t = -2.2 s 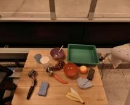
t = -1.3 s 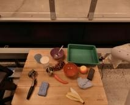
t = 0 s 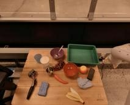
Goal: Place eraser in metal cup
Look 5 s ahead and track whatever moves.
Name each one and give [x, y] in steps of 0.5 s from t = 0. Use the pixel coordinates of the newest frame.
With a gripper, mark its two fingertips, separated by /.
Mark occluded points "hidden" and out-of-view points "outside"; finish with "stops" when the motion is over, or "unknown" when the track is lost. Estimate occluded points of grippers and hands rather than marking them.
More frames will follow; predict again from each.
robot's right gripper: [107, 60]/[118, 67] [104, 59]/[116, 65] [100, 62]/[111, 66] [101, 64]/[113, 68] [97, 68]/[109, 72] [96, 71]/[108, 74] [91, 70]/[103, 72] [89, 69]/[101, 71] [89, 67]/[100, 70] [89, 68]/[100, 70] [90, 67]/[100, 70]

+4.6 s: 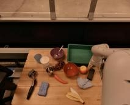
black eraser: [91, 74] [91, 74] [91, 74] [91, 75] [92, 75] [93, 73] [96, 70] [87, 64] [78, 60] [71, 60] [71, 59]
robot's right gripper: [89, 68]/[100, 70] [90, 67]/[100, 70] [91, 68]/[101, 71] [90, 69]/[100, 71] [93, 70]/[95, 71] [95, 69]/[97, 69] [98, 64]/[101, 64] [93, 57]/[95, 57] [80, 52]/[83, 52] [73, 53]/[75, 52] [73, 53]/[75, 52]

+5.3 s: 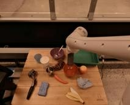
black eraser: [70, 59] [64, 59] [58, 59] [55, 60] [53, 61] [51, 62] [49, 63] [48, 65] [48, 65] stops
robot's right gripper: [72, 52]/[74, 52] [61, 50]/[63, 49] [55, 52]/[57, 51] [54, 52]/[56, 51] [53, 53]/[55, 51] [49, 54]/[51, 53] [47, 56]/[49, 55] [46, 57]/[47, 56] [47, 58]/[49, 57] [45, 59]/[51, 56] [44, 60]/[53, 55]

